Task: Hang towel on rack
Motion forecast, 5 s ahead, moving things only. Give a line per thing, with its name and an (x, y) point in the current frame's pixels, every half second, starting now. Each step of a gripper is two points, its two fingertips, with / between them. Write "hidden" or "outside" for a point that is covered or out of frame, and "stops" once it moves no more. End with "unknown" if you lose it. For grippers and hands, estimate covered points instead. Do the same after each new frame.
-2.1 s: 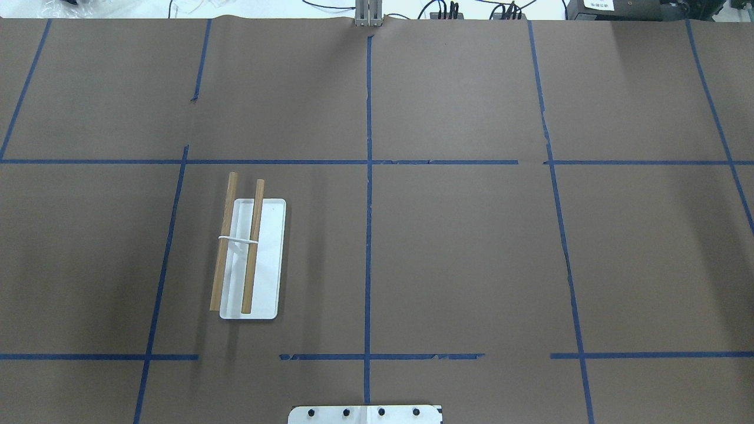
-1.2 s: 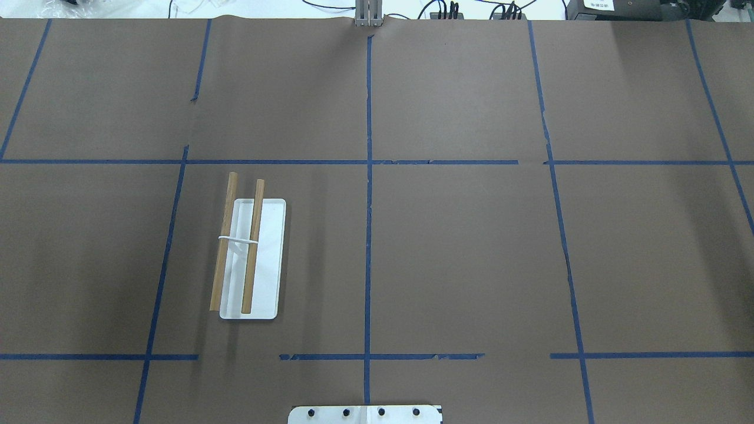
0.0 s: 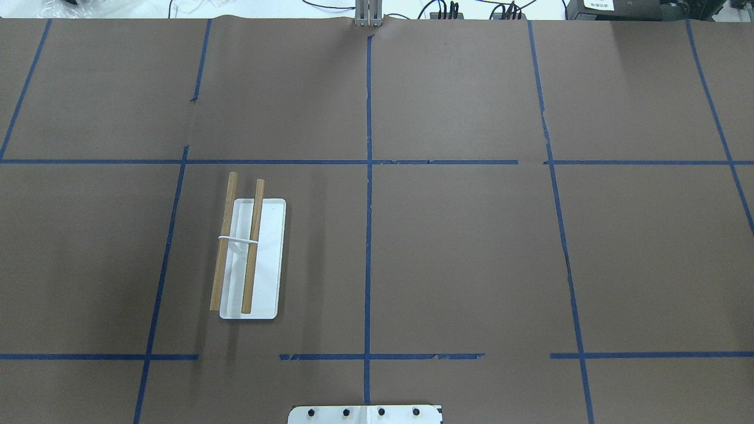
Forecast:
purple towel: hidden hidden hidden hidden (701, 135) (588, 71) (468, 87) (415, 109) (366, 132) (364, 135) (362, 139)
robot's left gripper: outside outside outside outside outside outside/(9, 34) (94, 43)/(127, 15) (216, 80)/(242, 33) (294, 121)/(321, 73) (308, 130)/(336, 86) (323, 125)/(341, 97)
robot's right gripper: outside outside outside outside (749, 86)/(752, 85) (594, 50)/(597, 50) (471, 68)/(474, 69) (393, 103)/(396, 104) (363, 122)/(367, 123) (361, 125)/(364, 126) (359, 129)/(362, 130)

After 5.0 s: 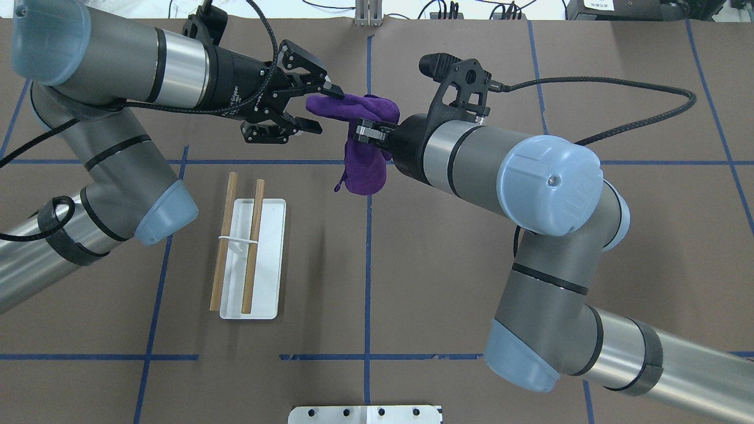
purple towel: (362, 139) (361, 145) (361, 151) (360, 154) (360, 151) (363, 136) (343, 146) (298, 184) (253, 221) (225, 224) (239, 230)
robot's left gripper: (323, 125)/(341, 97) (333, 116)/(336, 111) (334, 113)/(335, 112) (334, 113)/(336, 111) (339, 97)/(340, 95) (336, 60)/(337, 58) (350, 112)/(352, 110) (306, 163)/(307, 162) (224, 193)/(226, 192) (134, 201)/(136, 200) (118, 213)/(142, 203)
robot's right gripper: (359, 129)/(362, 130) (356, 133)/(360, 133) (354, 136)/(359, 137) (340, 138)/(385, 148) (388, 153)/(436, 162) (496, 182)/(542, 179) (618, 181)/(661, 171) (735, 173)/outside outside outside outside

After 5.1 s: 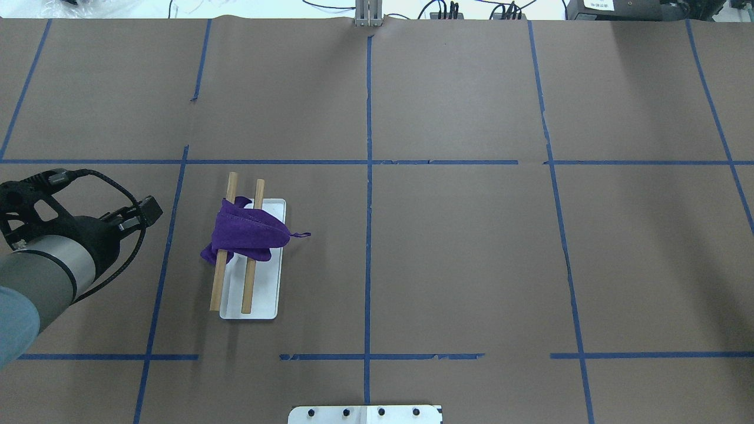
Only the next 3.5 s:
robot's left gripper: (114, 215)/(147, 202) (82, 193)/(141, 188) (16, 146)/(78, 157) outside outside outside stops

